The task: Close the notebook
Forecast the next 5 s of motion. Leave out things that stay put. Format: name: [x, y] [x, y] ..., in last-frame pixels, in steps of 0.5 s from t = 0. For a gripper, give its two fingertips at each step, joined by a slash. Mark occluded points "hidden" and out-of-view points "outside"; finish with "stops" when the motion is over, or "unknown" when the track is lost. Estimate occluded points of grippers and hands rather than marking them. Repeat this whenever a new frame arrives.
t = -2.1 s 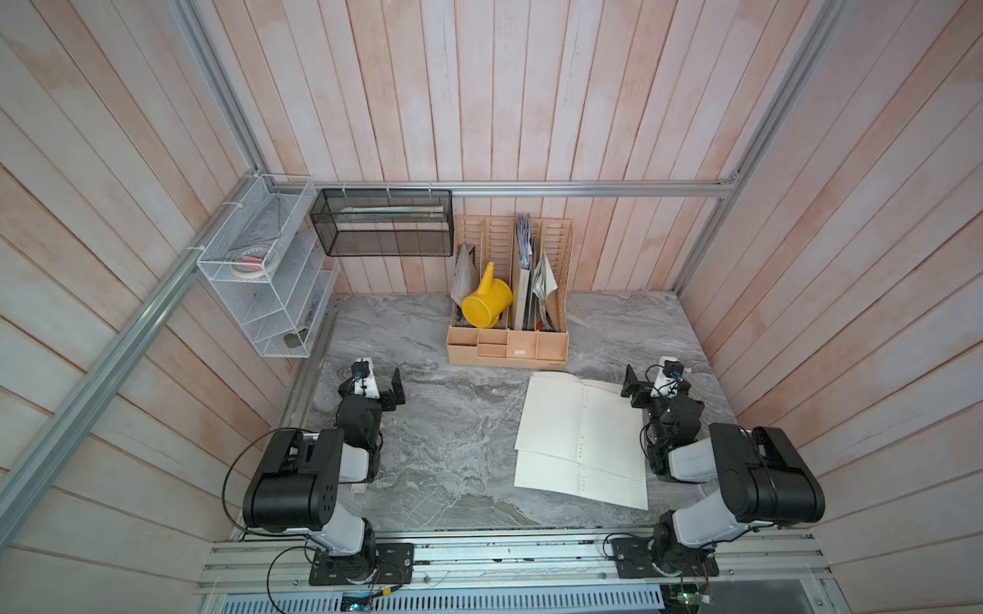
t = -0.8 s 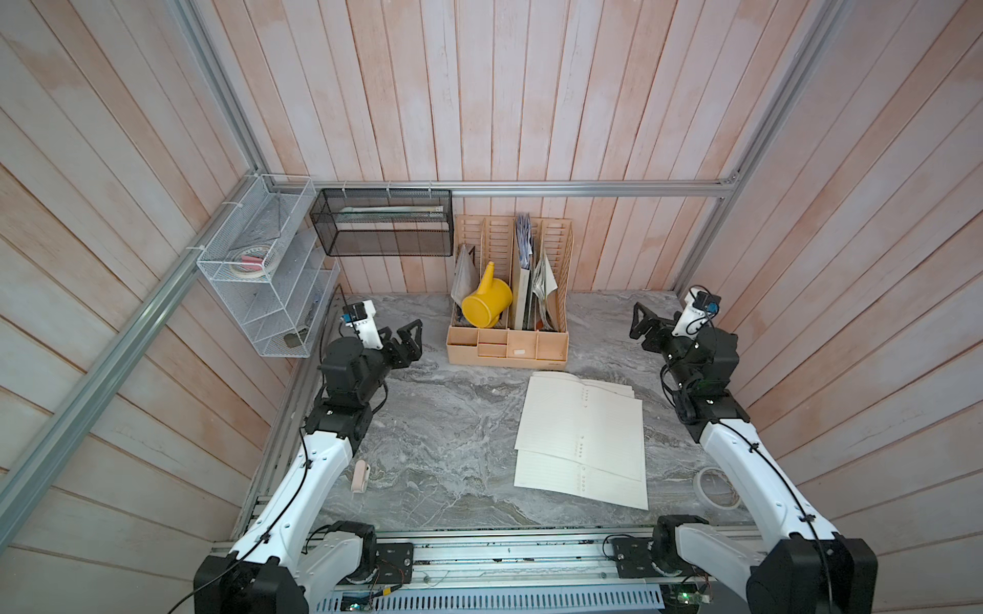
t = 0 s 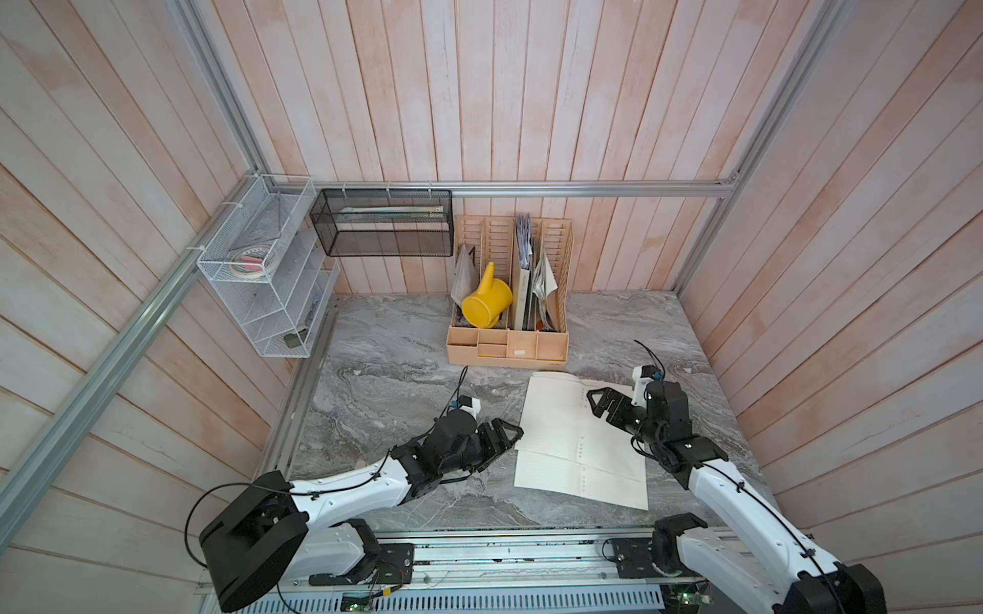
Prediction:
purple notebook: [582, 425] [582, 425] [582, 425] [582, 425] [582, 425] [581, 425] [578, 425] [576, 425] [566, 426] [530, 427] [469, 427]
robot's left gripper: [503, 446]/[522, 431] [531, 450]/[543, 430] [543, 462]/[554, 439] [542, 458]/[552, 435] [543, 457]/[552, 433] [542, 455]/[549, 432] [540, 448]/[544, 435] [539, 443]/[539, 442] [537, 431]/[537, 431] [496, 434]/[497, 434] [438, 440]/[439, 440]
robot's right gripper: [589, 393]/[618, 407] [591, 414]/[619, 430] [589, 426]/[618, 443] [588, 429]/[617, 444] [587, 429]/[615, 445] [584, 431]/[611, 446] [582, 432]/[609, 446] [581, 432]/[608, 446] [582, 406]/[611, 418] [556, 408]/[583, 417] [520, 397]/[544, 403]

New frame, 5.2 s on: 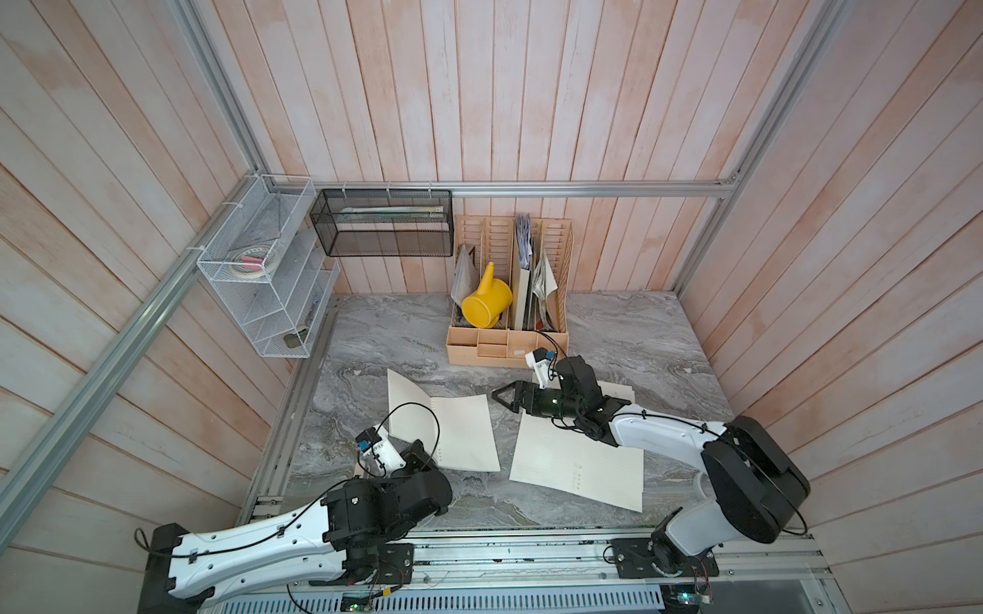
robot's left gripper: [419, 443]/[419, 443] [404, 442]/[405, 442] [414, 438]/[415, 438] [421, 438]/[434, 432] [434, 435]/[450, 430] [425, 408]/[438, 399] [436, 426]/[448, 416] [437, 431]/[449, 420] [433, 431]/[446, 420] stops
robot's right gripper: [492, 395]/[513, 399] [463, 410]/[481, 414] [453, 418]/[472, 422] [455, 424]/[474, 428] [456, 425]/[474, 429] [457, 426]/[476, 429] [458, 421]/[482, 420] [456, 402]/[480, 397] [455, 427]/[477, 427] stops

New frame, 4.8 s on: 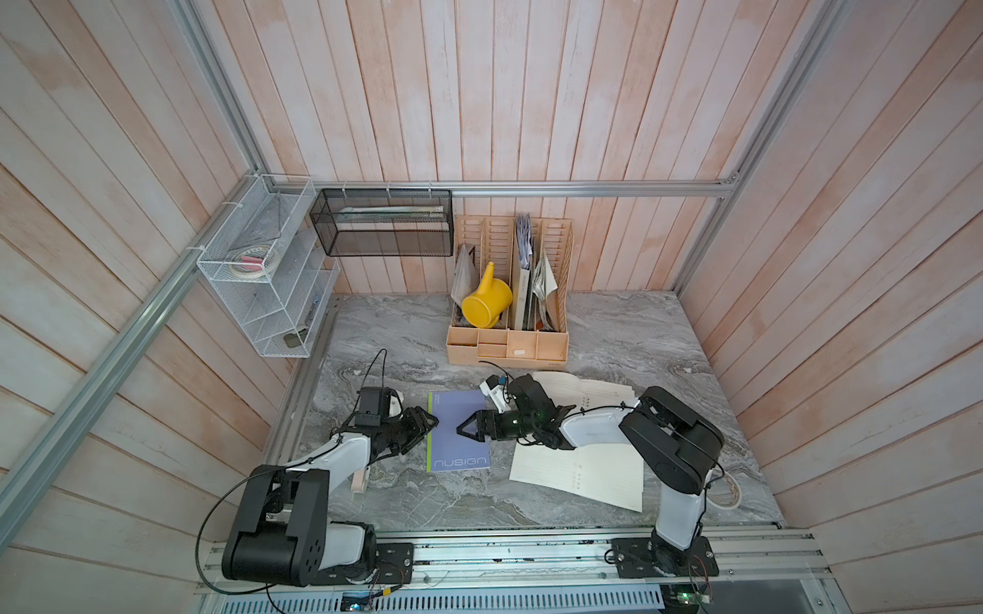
robot's left gripper: [423, 435]/[438, 422] [431, 430]/[443, 417] [430, 432]/[443, 419] [430, 432]/[443, 419] [434, 432]/[446, 419] [439, 441]/[450, 429] [440, 435]/[449, 424] [441, 434]/[449, 424] [443, 426]/[448, 417] [446, 434]/[447, 431] [446, 416]/[447, 416]

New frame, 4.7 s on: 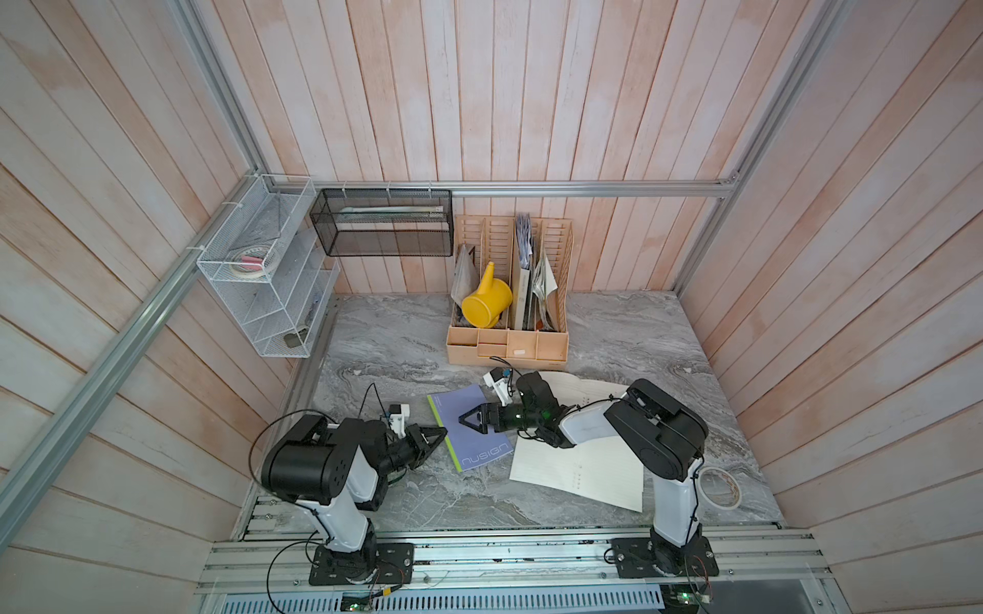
purple notebook: [470, 428] [458, 422] [445, 415] [433, 408] [420, 388] [407, 368] [404, 356] stops
robot's left gripper: [445, 431]/[446, 430] [442, 421]/[444, 420] [417, 420]/[419, 419] [405, 417]/[407, 417] [387, 404]/[389, 403] [382, 374]/[383, 374] [379, 365]/[380, 364] [374, 370]/[383, 367] [372, 379]/[387, 375] [431, 389]/[449, 385] [484, 449]/[500, 445]
robot's right gripper: [460, 422]/[477, 419] [460, 422]/[480, 420] [475, 415]/[496, 413] [499, 408]/[521, 407] [505, 405]/[526, 405] [514, 402]/[537, 404] [515, 399]/[538, 401] [515, 399]/[538, 401] [515, 397]/[538, 399] [525, 394]/[547, 396] [552, 413]/[579, 421]

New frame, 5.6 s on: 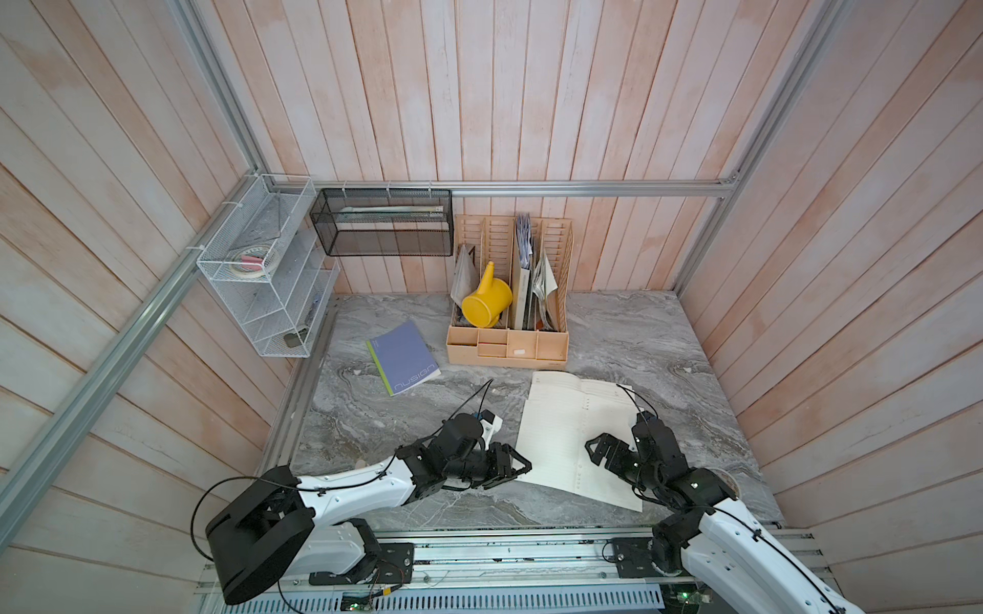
yellow notebook: [579, 453] [579, 453] [579, 453] [579, 453] [579, 453] [578, 453] [576, 452] [560, 443] [557, 450] [553, 456] [552, 456]
open cream notebook: [582, 418] [582, 418] [582, 418] [582, 418] [582, 418] [582, 418] [580, 420] [569, 424] stops
robot's left gripper: [517, 473]/[531, 467] [533, 498]/[546, 487] [537, 503]/[548, 489] [537, 503]/[547, 488] [545, 495]/[552, 479] [543, 481]/[543, 480] [544, 477]/[544, 476] [532, 460]/[532, 460] [525, 470]/[525, 470] [513, 482]/[518, 479] [515, 479]/[515, 479]
robot's right gripper: [588, 444]/[618, 463] [596, 443]/[628, 464] [595, 448]/[628, 469] [595, 449]/[628, 469] [594, 449]/[626, 469] [593, 449]/[625, 469] [593, 440]/[625, 460] [572, 419]/[605, 434] [565, 422]/[597, 436] [565, 437]/[596, 451] [564, 437]/[594, 451]

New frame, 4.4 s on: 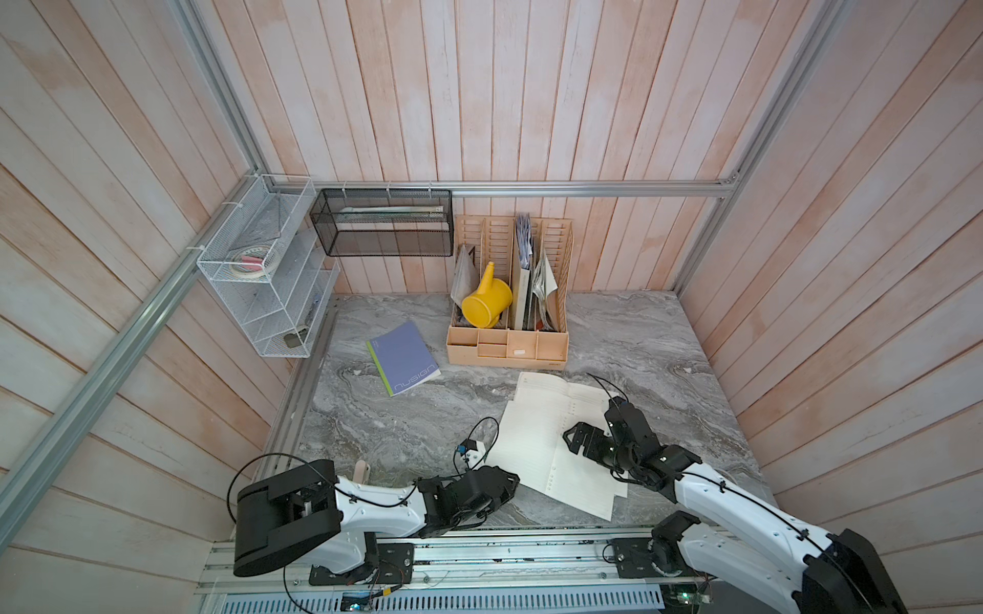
yellow notebook: [553, 456] [552, 456] [540, 453] [492, 445] [453, 440] [446, 438] [454, 437] stops
robot's left gripper: [513, 482]/[518, 478] [515, 480]/[515, 480] [512, 471]/[512, 471] [455, 462]/[455, 462] [417, 467]/[417, 467] [412, 467]/[412, 467] [429, 462]/[435, 458] [451, 456]/[462, 451] [422, 410]/[432, 404] [448, 433]/[458, 428] [448, 442]/[458, 437]
robot's right gripper: [565, 434]/[596, 449] [564, 437]/[594, 451] [560, 431]/[591, 444] [530, 422]/[559, 431] [497, 421]/[523, 428] [468, 428]/[491, 433] [464, 429]/[485, 434] [464, 430]/[485, 434] [464, 430]/[486, 434] [464, 431]/[487, 433] [470, 426]/[497, 427]

